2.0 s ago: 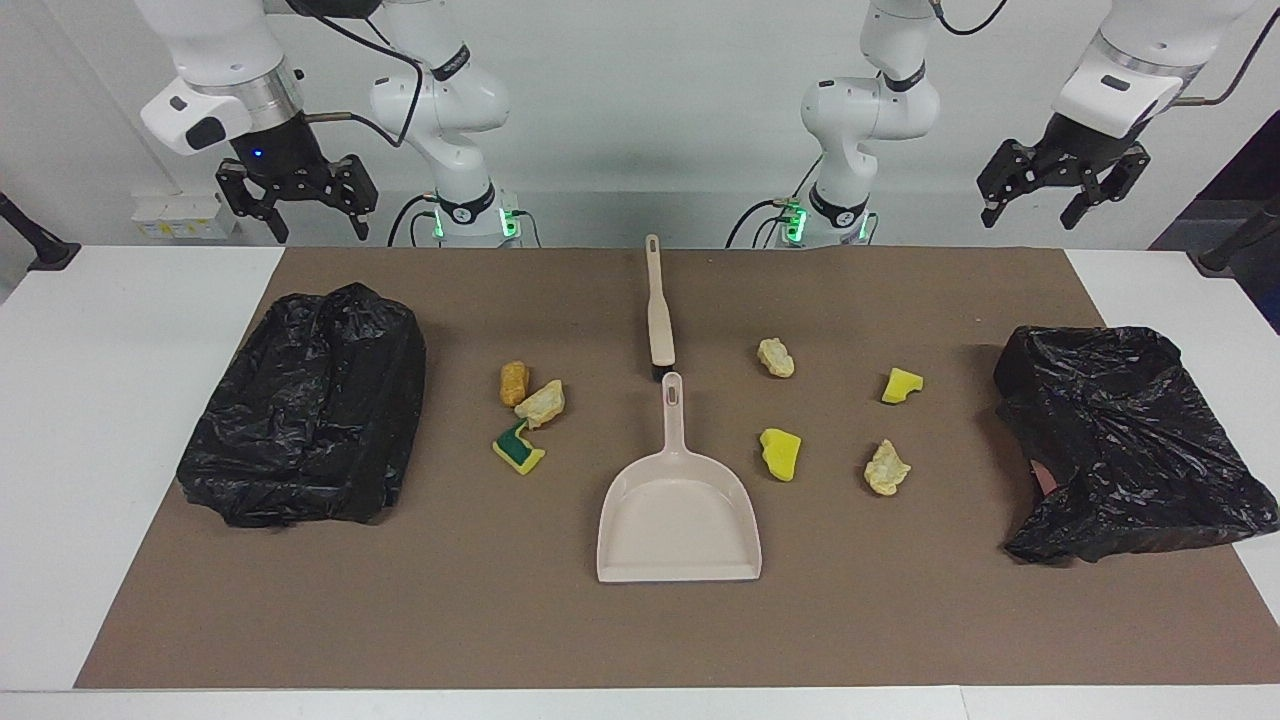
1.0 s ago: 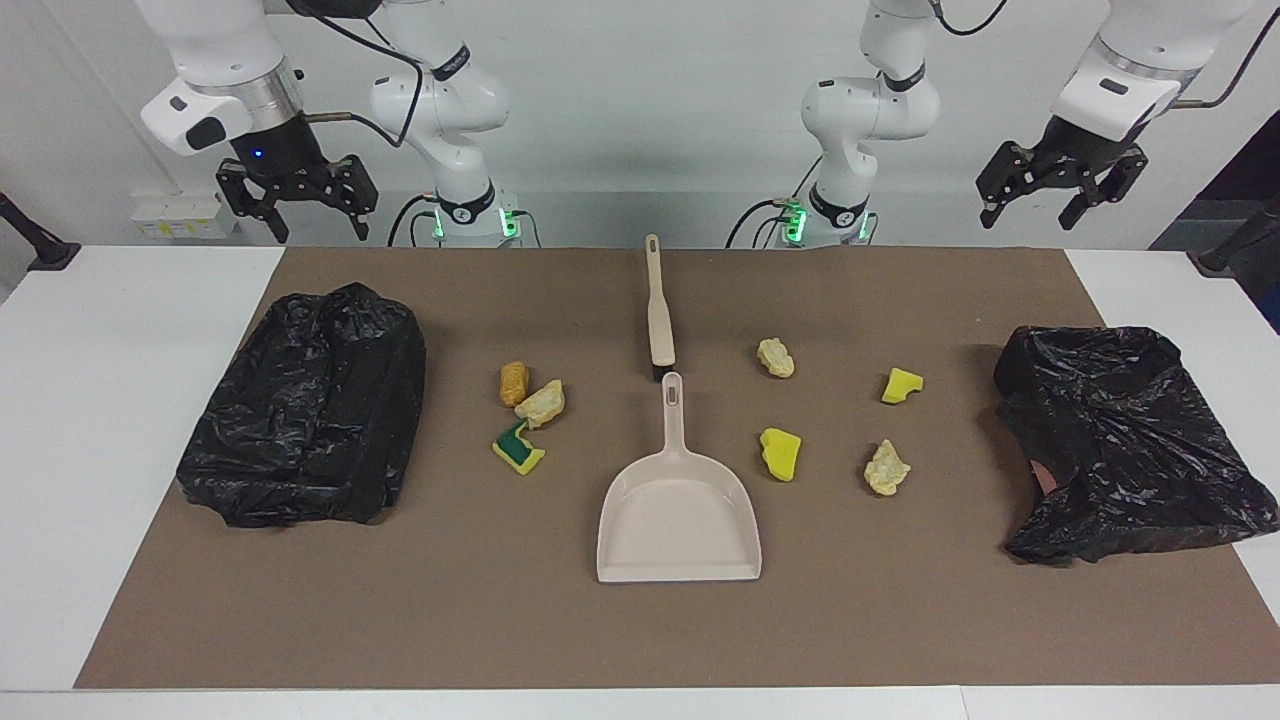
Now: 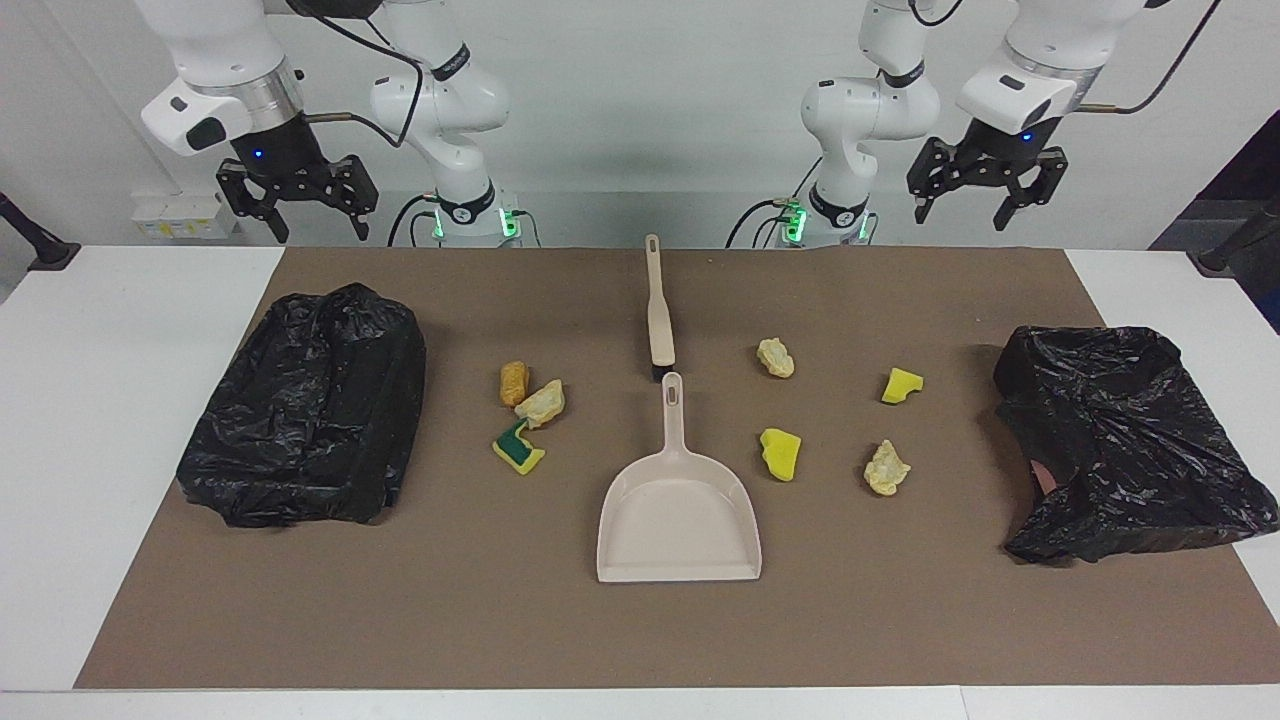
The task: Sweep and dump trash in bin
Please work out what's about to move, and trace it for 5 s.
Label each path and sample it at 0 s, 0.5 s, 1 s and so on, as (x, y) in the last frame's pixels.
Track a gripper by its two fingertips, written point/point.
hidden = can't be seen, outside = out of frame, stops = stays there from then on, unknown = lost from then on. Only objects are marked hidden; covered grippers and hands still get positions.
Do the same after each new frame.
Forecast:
beige hand brush: (658, 314) (658, 314) (658, 314) (658, 314) (658, 315) (663, 317) (683, 320) (730, 358) (777, 388) (837, 400) (887, 397)
large yellow sponge piece: (780, 452) (780, 452) (780, 452) (780, 452) (780, 452) (780, 452) (780, 452) (780, 452) (809, 455) (865, 461) (877, 464)
robot's left gripper: (921, 219)/(994, 225) (793, 242)/(857, 246) (699, 260)/(755, 263) (642, 264)/(690, 269) (638, 269)/(681, 275) (652, 275)/(665, 277) (678, 279)/(691, 280) (727, 308)/(742, 309) (754, 353)/(768, 354) (832, 358)/(846, 359) (871, 334)/(886, 335)
robot's right gripper: (286, 237)/(360, 235) (287, 237)/(361, 235) (288, 236)/(362, 234) (288, 236)/(362, 234) (288, 236)/(362, 234) (288, 235)/(362, 233) (288, 235)/(362, 233) (325, 257)/(397, 253) (463, 321)/(528, 322) (532, 345)/(593, 344) (607, 385)/(666, 387)

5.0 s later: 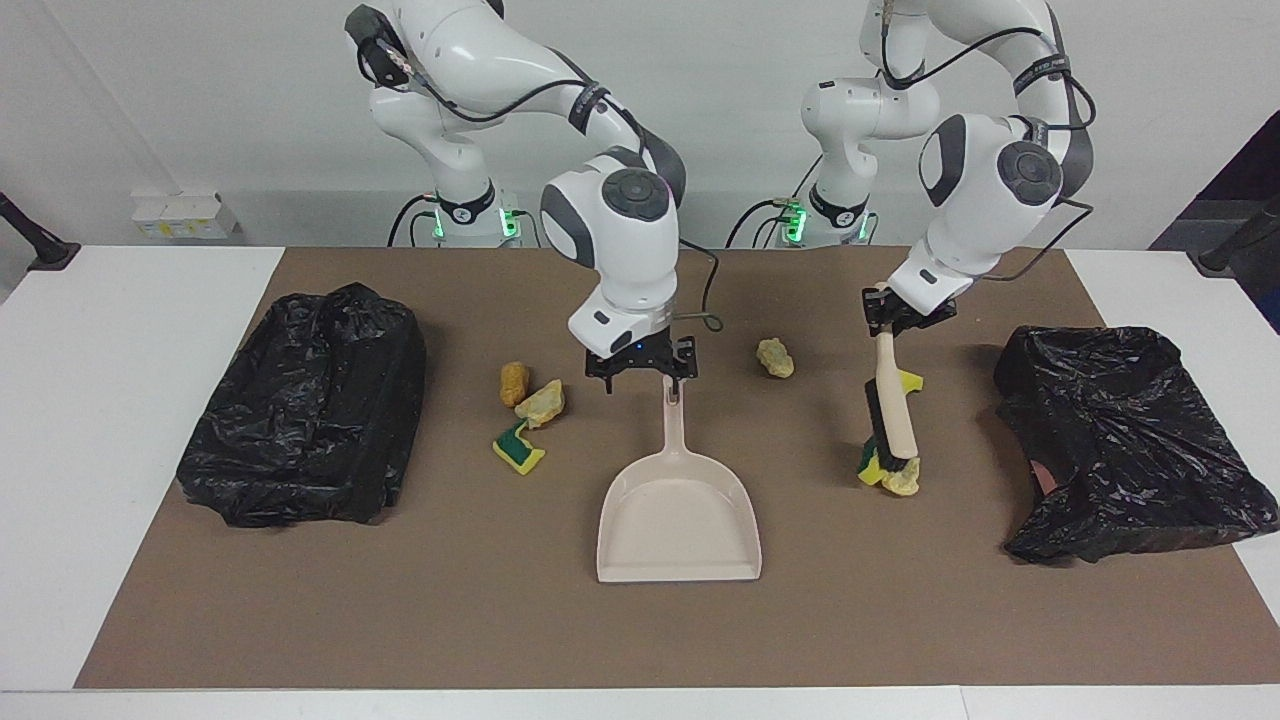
beige dustpan: (678, 502) (678, 502) (678, 502) (683, 503) (680, 474) (647, 378) (656, 350) (671, 339) stops
beige hand brush: (890, 396) (950, 410) (972, 440) (972, 444) (967, 445) (948, 447) (911, 443) (861, 435) (809, 404) (747, 355) (780, 321)
large yellow sponge piece: (874, 464) (836, 450) (836, 450) (836, 450) (836, 450) (836, 450) (824, 446) (801, 438) (759, 412) (681, 364) (662, 350)
bread piece with striped crust: (902, 474) (900, 470) (900, 470) (900, 470) (900, 470) (900, 470) (876, 464) (831, 453) (781, 418) (709, 374) (696, 352)
robot's left gripper: (874, 334)/(890, 335) (927, 350)/(943, 351) (950, 384)/(966, 385) (951, 387)/(967, 388) (950, 387)/(966, 388) (934, 389)/(950, 390) (908, 391)/(923, 393) (863, 381)/(879, 386) (825, 353)/(839, 359) (754, 298)/(767, 304) (779, 260)/(793, 264)
robot's right gripper: (611, 390)/(671, 391) (643, 422)/(700, 421) (643, 424)/(688, 423) (655, 424)/(674, 422) (611, 405)/(627, 394) (558, 338)/(566, 323) (590, 318)/(594, 304) (601, 312)/(605, 299) stops

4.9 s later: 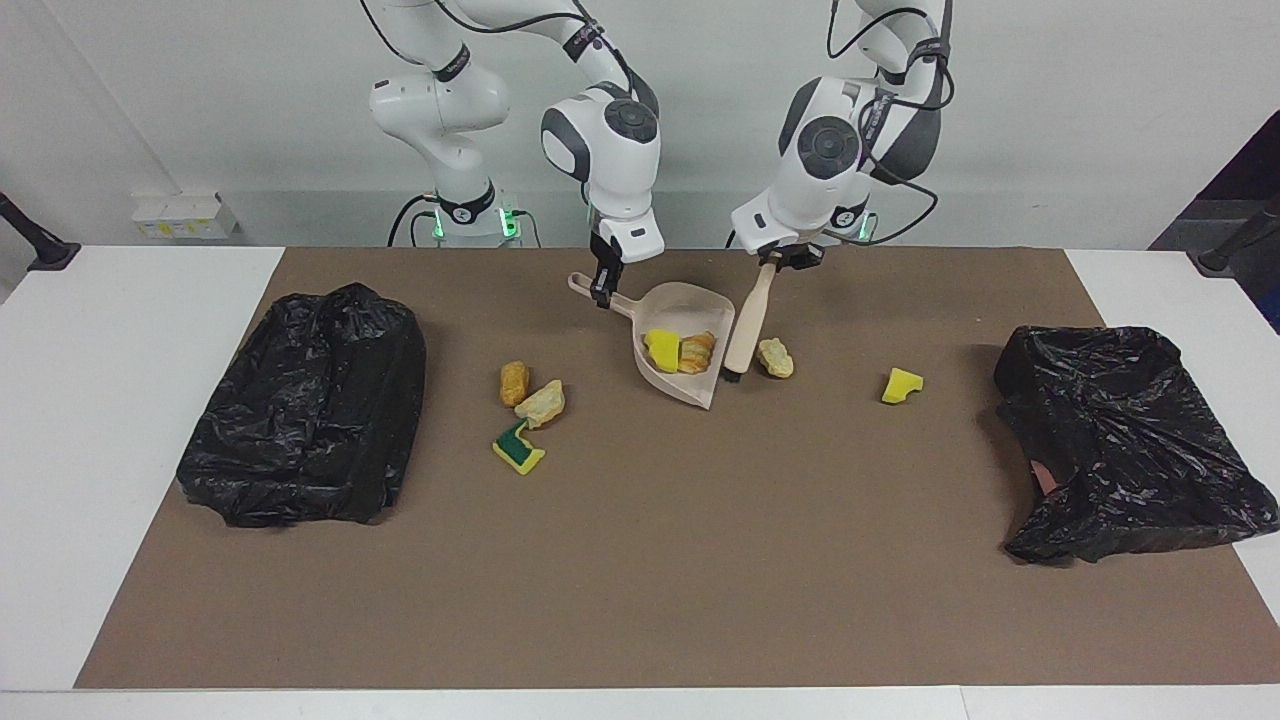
beige dustpan: (674, 338) (674, 338) (674, 338) (674, 338) (674, 338) (674, 338) (674, 338) (674, 338) (673, 338) (656, 337) (640, 336)
beige hand brush: (752, 316) (885, 340) (945, 357) (890, 356) (813, 351) (756, 337) (723, 323) (732, 306) (742, 301) (764, 310) (782, 319)
large yellow sponge piece: (662, 350) (662, 350) (662, 350) (662, 350) (662, 350) (659, 351) (655, 352) (657, 349) (657, 348) (642, 347) (628, 346)
small yellow sponge piece: (902, 384) (902, 384) (902, 384) (852, 387) (792, 391) (733, 379) (702, 369) (710, 366) (717, 366) (710, 365) (703, 364)
bread piece with striped crust: (696, 352) (696, 352) (696, 352) (696, 352) (696, 352) (690, 352) (680, 349) (681, 344) (683, 342) (668, 340) (654, 338)
small bread piece: (776, 358) (776, 358) (776, 358) (774, 357) (772, 356) (730, 340) (699, 326) (703, 323) (707, 324) (692, 321) (678, 318)
robot's left gripper: (764, 264)/(778, 269) (874, 284)/(889, 284) (926, 309)/(941, 306) (887, 316)/(900, 313) (794, 308)/(808, 305) (733, 289)/(747, 289) (708, 281)/(722, 281) (735, 249)/(750, 250) (737, 246)/(751, 247) (761, 249)/(775, 248) (761, 272)/(776, 270)
robot's right gripper: (604, 307)/(609, 295) (604, 308)/(609, 296) (604, 309)/(609, 297) (604, 309)/(609, 297) (604, 309)/(609, 297) (604, 309)/(609, 297) (603, 309)/(609, 297) (603, 309)/(609, 297) (603, 309)/(608, 297) (581, 312)/(587, 300) (566, 310)/(570, 297)

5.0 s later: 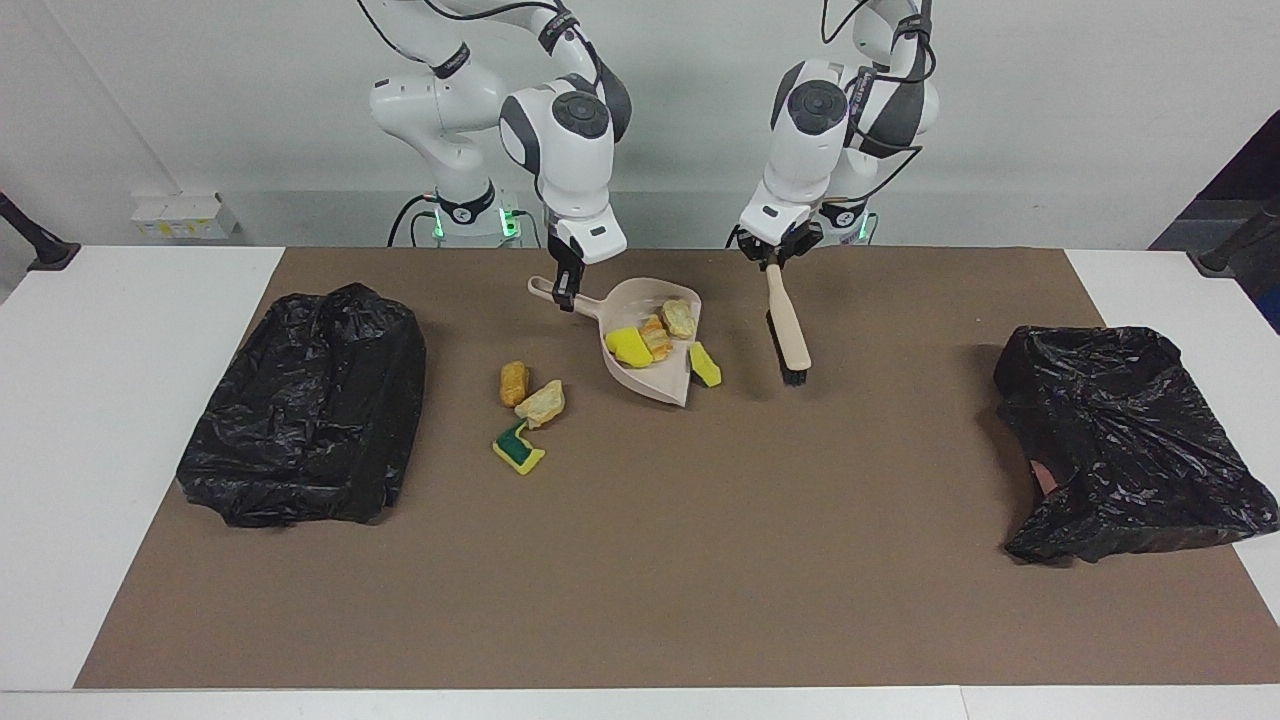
beige dustpan: (640, 336) (636, 336) (642, 338) (642, 338) (624, 341) (531, 346) (373, 345) (284, 336) (267, 330) (257, 325) (234, 295)
beige hand brush: (784, 318) (750, 340) (699, 326) (712, 330) (728, 312) (725, 295) (703, 286) (691, 284) stops
large yellow sponge piece: (628, 346) (622, 348) (628, 346) (628, 346) (608, 347) (510, 354) (345, 354) (260, 347) (265, 349) (294, 357) (289, 338)
small yellow sponge piece: (704, 364) (694, 368) (668, 364) (672, 370) (654, 373) (556, 383) (387, 384) (306, 377) (319, 377) (341, 382) (336, 380)
bread piece with striped crust: (654, 338) (648, 340) (652, 336) (654, 338) (638, 339) (546, 344) (387, 343) (303, 337) (308, 339) (341, 342) (337, 344)
small bread piece: (678, 318) (674, 320) (676, 322) (682, 326) (668, 326) (582, 328) (428, 326) (354, 326) (364, 343) (372, 356) (372, 356)
robot's left gripper: (762, 269)/(777, 268) (745, 291)/(759, 292) (700, 277)/(714, 280) (705, 281)/(719, 283) (720, 268)/(734, 267) (711, 248)/(725, 247) (675, 241)/(688, 240) (673, 247)/(686, 246) (664, 247)/(703, 248) (732, 292)/(784, 295) (852, 327)/(914, 334)
robot's right gripper: (567, 310)/(572, 297) (564, 311)/(569, 298) (572, 307)/(578, 294) (572, 307)/(579, 294) (564, 307)/(571, 295) (448, 307)/(458, 293) (255, 303)/(270, 289) (166, 289)/(180, 274) (167, 300)/(174, 283) (160, 299)/(163, 281) (134, 264)/(137, 246)

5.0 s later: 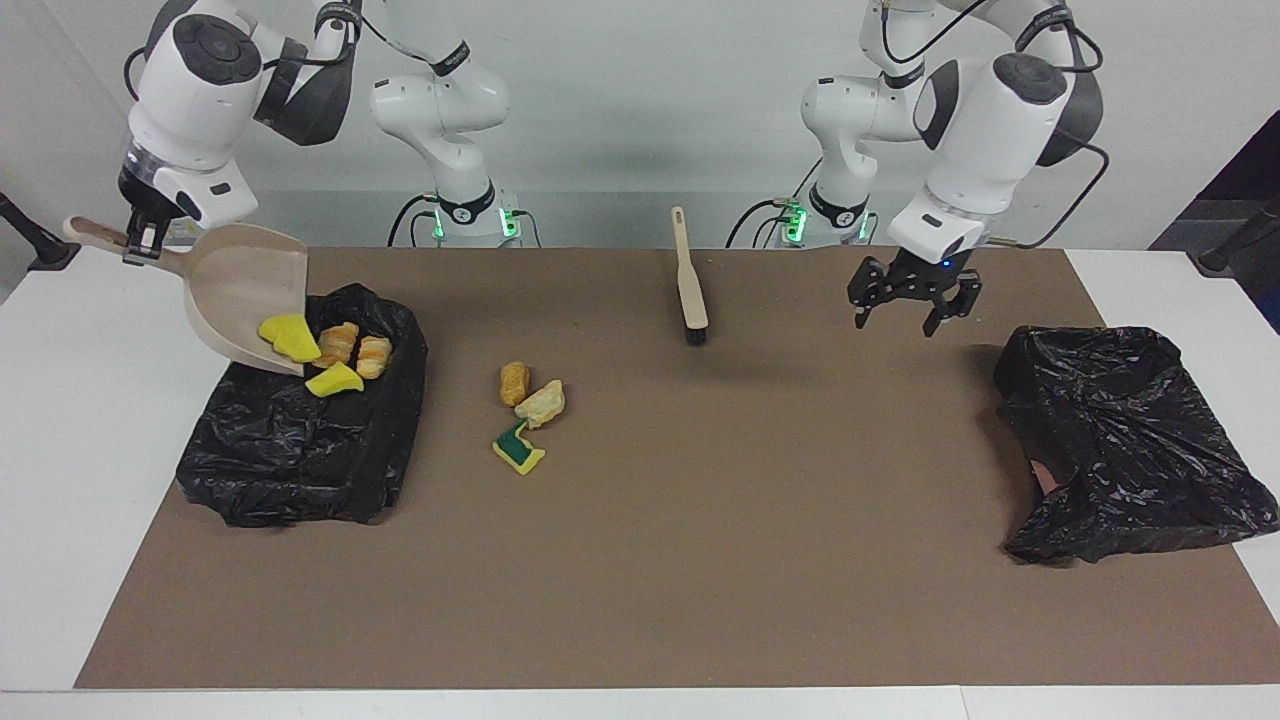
beige dustpan: (232, 292) (242, 284) (281, 256) (362, 267) (488, 322) (605, 391) (697, 457) (718, 484) stops
large yellow sponge piece: (288, 336) (322, 340) (301, 354) (292, 360) stops
robot's left gripper: (861, 325)/(924, 332) (952, 258)/(1026, 268) (980, 249)/(1056, 259) (987, 240)/(1064, 249) (988, 239)/(1065, 249) (988, 239)/(1065, 249) (988, 239)/(1065, 249) (988, 239)/(1065, 249) (988, 239)/(1065, 249) (982, 239)/(1059, 248) (911, 258)/(986, 272)
robot's right gripper: (132, 261)/(135, 243) (144, 247)/(147, 228) (166, 190)/(172, 172) (266, 206)/(277, 192) (411, 235)/(430, 227) (571, 306)/(590, 303) (673, 375)/(693, 373) (693, 406)/(711, 404) (682, 407)/(723, 403) (659, 318)/(718, 310) (657, 247)/(708, 237)

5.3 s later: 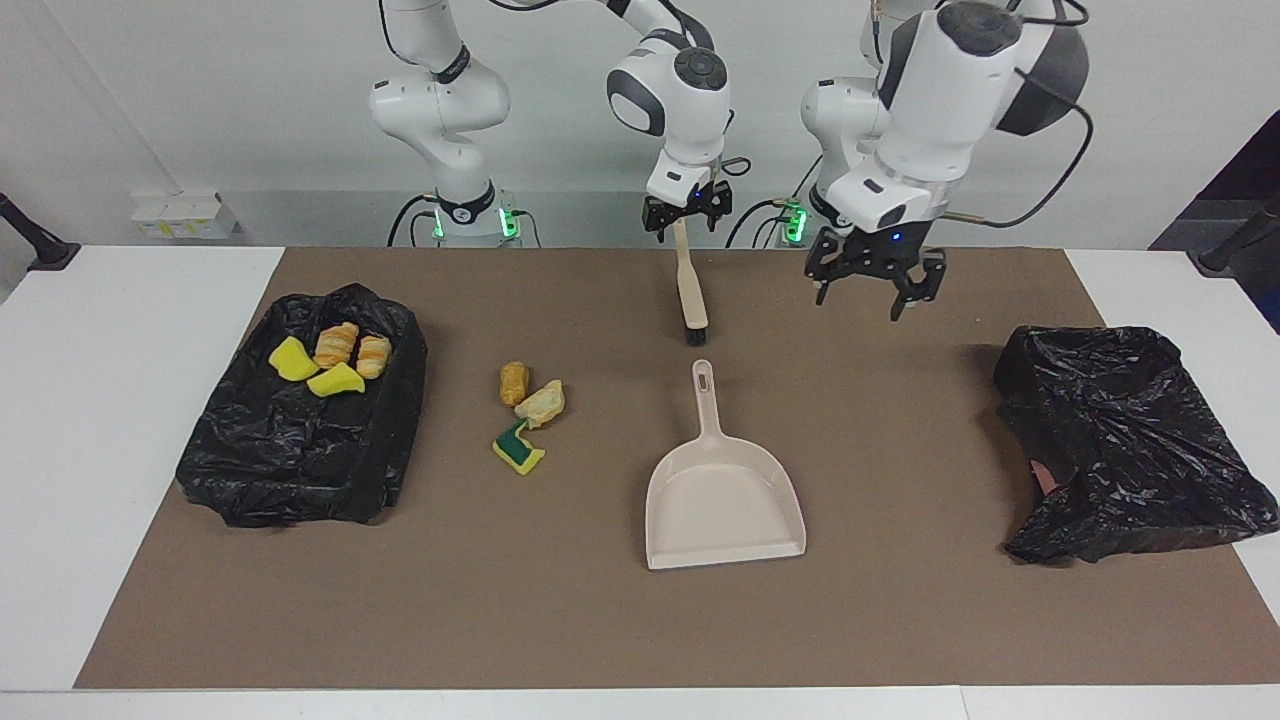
beige dustpan: (722, 490) (722, 490) (722, 490) (722, 490) (720, 492) (706, 491) (686, 467) (673, 425) (664, 399) stops
beige hand brush: (690, 284) (690, 284) (691, 284) (691, 282) (674, 276) (613, 283) (529, 337) (497, 394) (545, 393) (594, 374) (624, 360)
pale bread wedge: (542, 404) (542, 404) (542, 404) (542, 404) (542, 404) (542, 404) (542, 404) (542, 404) (577, 393) (629, 379) (664, 370)
green and yellow sponge piece: (518, 448) (518, 448) (518, 448) (518, 448) (518, 448) (518, 448) (518, 448) (521, 448) (568, 437) (617, 416) (648, 402)
robot's left gripper: (828, 299)/(897, 313) (732, 352)/(793, 358) (691, 403)/(747, 403) (682, 409)/(737, 409) (698, 415)/(718, 415) (710, 410)/(729, 413) (738, 398)/(752, 409) (744, 377)/(753, 391) (727, 356)/(733, 370) stops
robot's right gripper: (662, 241)/(708, 231) (656, 249)/(699, 239) (659, 252)/(697, 243) (672, 252)/(684, 249) (659, 240)/(672, 237) (599, 230)/(613, 228) (509, 290)/(524, 288) (479, 353)/(494, 352) (521, 352)/(535, 350) (606, 320)/(619, 317) (580, 292)/(595, 289)

